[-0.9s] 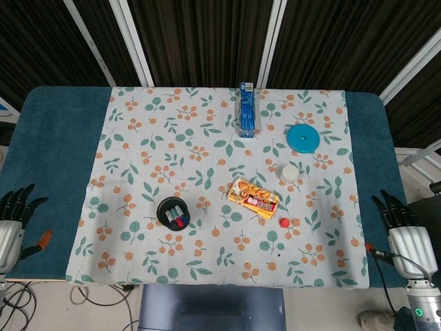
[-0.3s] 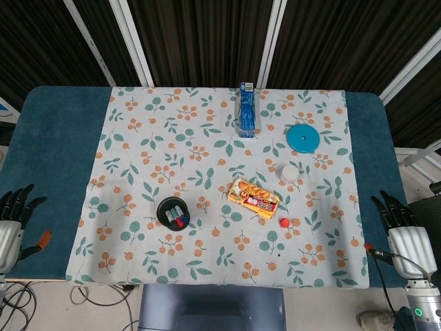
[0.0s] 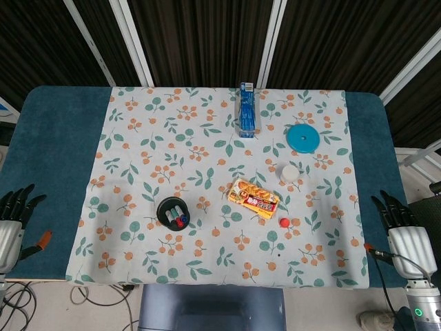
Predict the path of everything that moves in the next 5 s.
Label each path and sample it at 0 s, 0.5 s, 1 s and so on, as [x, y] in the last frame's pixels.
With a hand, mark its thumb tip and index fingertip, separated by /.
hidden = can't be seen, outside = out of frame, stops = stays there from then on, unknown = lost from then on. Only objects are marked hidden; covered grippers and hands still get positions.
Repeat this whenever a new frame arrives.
marker with black cap: [170, 218] [170, 218] [170, 218] [170, 218] [170, 218] [170, 218] [170, 218] [171, 219] [171, 219] [172, 217] [156, 202]
left robot hand: [50, 232]/[46, 196] [75, 227]/[75, 199] [132, 230]/[138, 205] [154, 231]/[158, 210] [164, 231]/[167, 215] [169, 228]/[172, 216] [172, 228]/[176, 218] [172, 228]/[176, 220] [174, 229]/[174, 222] [171, 227]/[172, 222] [153, 214]/[151, 211]
right robot hand: [365, 243]/[371, 197] [366, 243]/[374, 197] [366, 243]/[376, 196] [367, 243]/[378, 196] stops

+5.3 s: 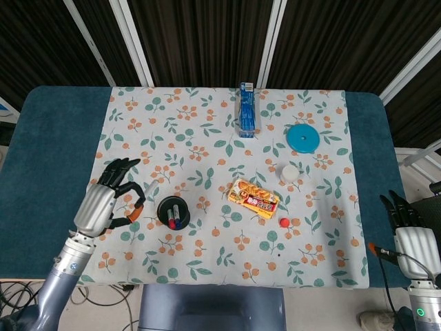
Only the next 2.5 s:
marker with black cap: [147, 193] [115, 182] [131, 188] [147, 195] [154, 204] [161, 211]
left robot hand: [142, 206]/[139, 204] [111, 193]/[108, 191] [127, 197]/[125, 195] [142, 204]/[143, 198] [138, 212]/[145, 192] [131, 215]/[141, 183]

